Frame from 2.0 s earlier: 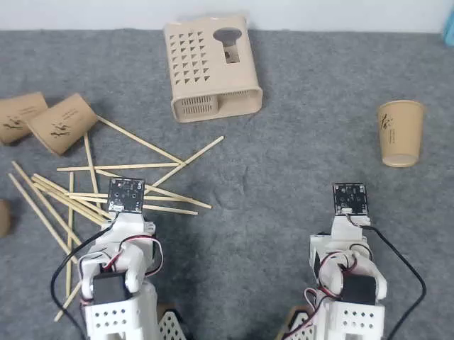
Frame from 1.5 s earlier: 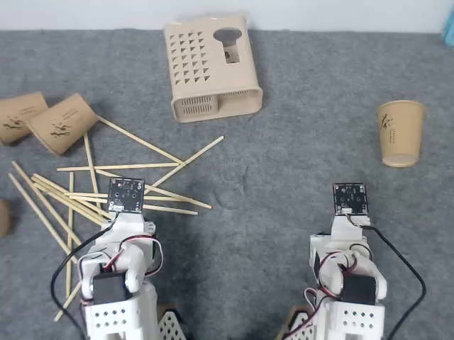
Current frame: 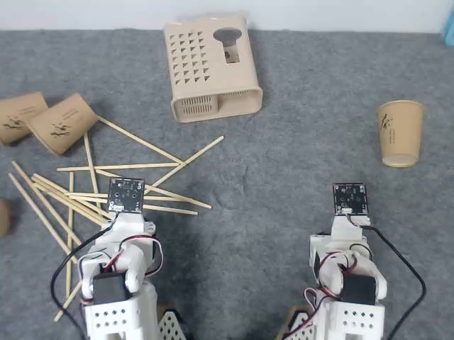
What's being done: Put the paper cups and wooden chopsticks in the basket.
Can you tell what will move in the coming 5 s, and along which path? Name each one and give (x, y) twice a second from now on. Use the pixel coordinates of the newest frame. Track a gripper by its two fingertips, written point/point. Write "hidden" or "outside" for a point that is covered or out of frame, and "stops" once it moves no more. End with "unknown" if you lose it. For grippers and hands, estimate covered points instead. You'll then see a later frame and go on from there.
beige plastic basket: (214, 69) (214, 69) (214, 69) (214, 69) (214, 69) (214, 69) (214, 69) (213, 68) (212, 65) (216, 62) (220, 61)
left gripper: (132, 215)/(138, 215) (132, 215)/(138, 215) (132, 215)/(138, 215) (128, 203)/(133, 203) (111, 166)/(116, 166) (94, 151)/(112, 151) (119, 124)/(150, 124) (144, 112)/(176, 106) (157, 103)/(186, 98) (169, 99)/(189, 97) (185, 101)/(210, 106)
right gripper: (329, 229)/(335, 229) (329, 229)/(335, 229) (329, 229)/(335, 229) (331, 222)/(336, 222) (314, 198)/(320, 197) (296, 195)/(306, 192) (284, 179)/(302, 176) (282, 189)/(299, 186) stops

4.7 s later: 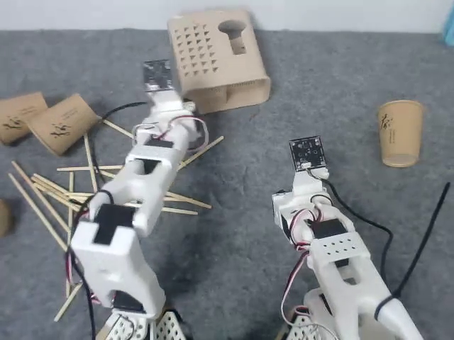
beige plastic basket: (219, 62) (221, 61) (224, 61) (224, 61) (228, 64) (231, 67) (235, 78) (238, 108) (240, 125) (250, 140) (269, 159)
wooden chopstick: (153, 189) (153, 189) (153, 189) (153, 189) (153, 189) (153, 189) (153, 189) (154, 189) (154, 189) (156, 188) (164, 186)
left gripper: (173, 98)/(189, 98) (193, 103)/(225, 112) (213, 108)/(261, 125) (231, 85)/(247, 101) (239, 84)/(250, 100) (246, 83)/(252, 98) (250, 92)/(252, 106) (236, 132)/(237, 145) (224, 152)/(225, 165) (220, 165)/(226, 184) (216, 180)/(236, 211)
right gripper: (282, 189)/(299, 186) (282, 189)/(299, 186) (282, 189)/(299, 186) (281, 190)/(299, 186) (281, 189)/(298, 185) (280, 189)/(297, 184) (282, 189)/(298, 183) (299, 187)/(316, 184) (320, 179)/(337, 178) (322, 178)/(338, 178) (319, 186)/(337, 185)

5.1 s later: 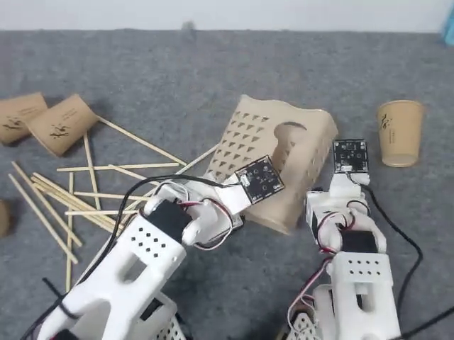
beige plastic basket: (272, 163) (274, 163) (275, 163) (275, 163) (275, 163) (275, 163) (276, 160) (281, 142) (301, 81) (302, 89) (302, 97)
left gripper: (215, 183)/(238, 216) (205, 194)/(234, 225) (196, 189)/(236, 220) (192, 184)/(238, 216) (177, 175)/(226, 191) (177, 174)/(226, 189) stops
right gripper: (319, 188)/(336, 187) (326, 185)/(343, 185) (332, 164)/(349, 160) (325, 137)/(341, 122) (299, 140)/(311, 120) (302, 142)/(307, 126) (302, 133)/(306, 122) (304, 116)/(307, 108) (312, 77)/(316, 69) (309, 86)/(314, 78) (307, 95)/(312, 87)

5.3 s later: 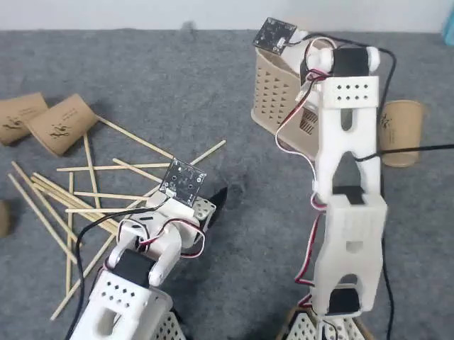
beige plastic basket: (303, 102) (300, 122) (298, 142) (297, 145) (297, 145) (297, 145) (296, 143) (292, 132) (287, 132) stops
right gripper: (305, 101)/(311, 93) (301, 125)/(307, 117) (297, 150)/(303, 141) (303, 159)/(318, 142) (319, 163)/(336, 145) (340, 142)/(362, 136) (335, 139)/(355, 133) (331, 136)/(350, 126) (328, 132)/(344, 119) (326, 117)/(348, 109) (331, 121)/(354, 120)

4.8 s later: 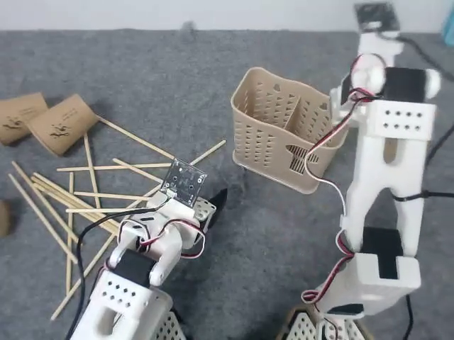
beige plastic basket: (287, 130) (286, 130) (287, 132) (289, 135) (291, 137) (288, 143) (286, 150) (286, 156) (289, 157) (296, 159) (300, 160)
right gripper: (333, 115)/(357, 113) (328, 131)/(351, 129) (328, 135)/(347, 132) (329, 135)/(344, 132) (330, 135)/(340, 132) (331, 140)/(340, 137) (331, 147)/(341, 145) (331, 154)/(341, 153) (338, 154)/(356, 152) (369, 142)/(391, 142) (398, 121)/(420, 125)

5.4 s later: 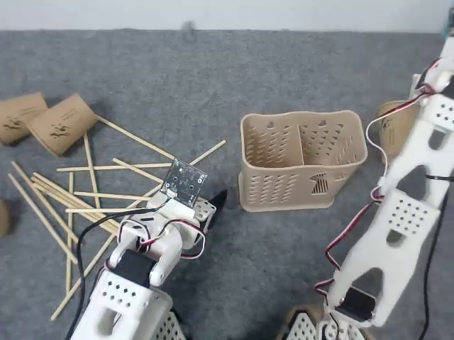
brown paper cup: (401, 132) (399, 134) (399, 148) (403, 171) (418, 186) (427, 205) (430, 213) (431, 214) (432, 213) (436, 204) (450, 181)
right gripper: (414, 103)/(436, 108) (407, 108)/(426, 113) (398, 124)/(415, 126) (393, 148)/(407, 145) (408, 162)/(421, 160) (432, 185)/(442, 181) (445, 200)/(453, 194) outside outside outside outside

